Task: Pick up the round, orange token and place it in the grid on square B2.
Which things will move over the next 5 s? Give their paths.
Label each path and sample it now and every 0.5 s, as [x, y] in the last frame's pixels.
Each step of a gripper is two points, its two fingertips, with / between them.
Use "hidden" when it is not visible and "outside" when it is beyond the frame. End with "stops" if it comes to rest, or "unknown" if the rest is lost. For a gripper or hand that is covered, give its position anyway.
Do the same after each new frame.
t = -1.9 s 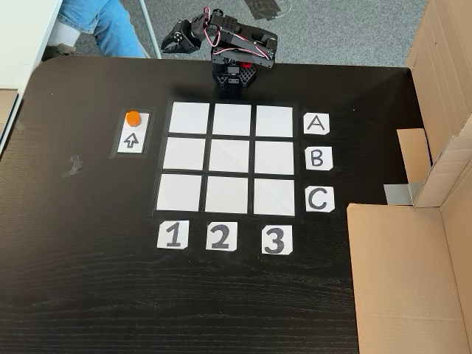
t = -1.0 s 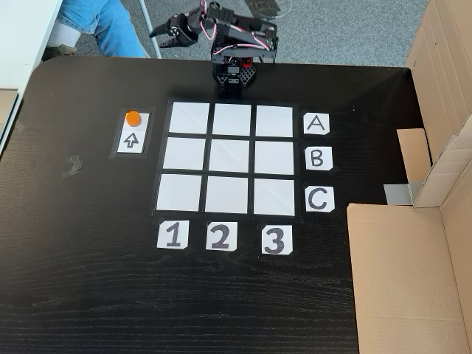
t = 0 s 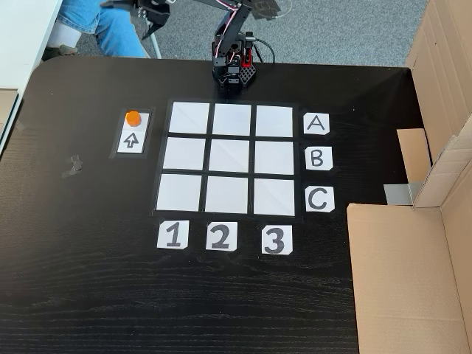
round orange token: [133, 118] [133, 118] [133, 118] [133, 118] [133, 118] [133, 118] [132, 118] [131, 118] [128, 116] [141, 101] [168, 99]
gripper: [144, 35]/[103, 21] [134, 55]/[91, 53] [135, 73]/[96, 82] [139, 89]/[104, 107] [143, 100]/[109, 124] [141, 106]/[106, 129] [140, 110]/[106, 134] [137, 118]/[116, 131] [136, 119]/[129, 123] [130, 94]/[124, 97] [175, 102]/[172, 105]

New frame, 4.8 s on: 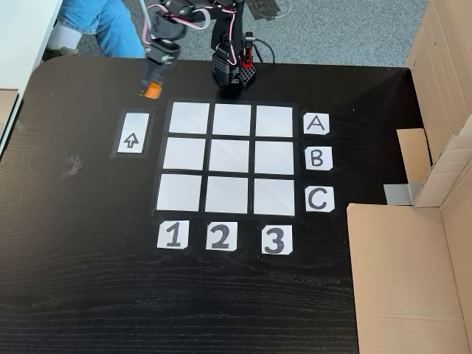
round orange token: [152, 90] [193, 113] [225, 133] [226, 141] [227, 147] stops
gripper: [152, 94]/[147, 96] [204, 115]/[204, 118] [225, 135]/[225, 141] [228, 142]/[227, 149] [226, 145]/[225, 152] [227, 148]/[225, 155] [227, 144]/[222, 169] [217, 130]/[199, 161] [176, 104]/[148, 95] [150, 54]/[149, 53] [159, 45]/[158, 45]

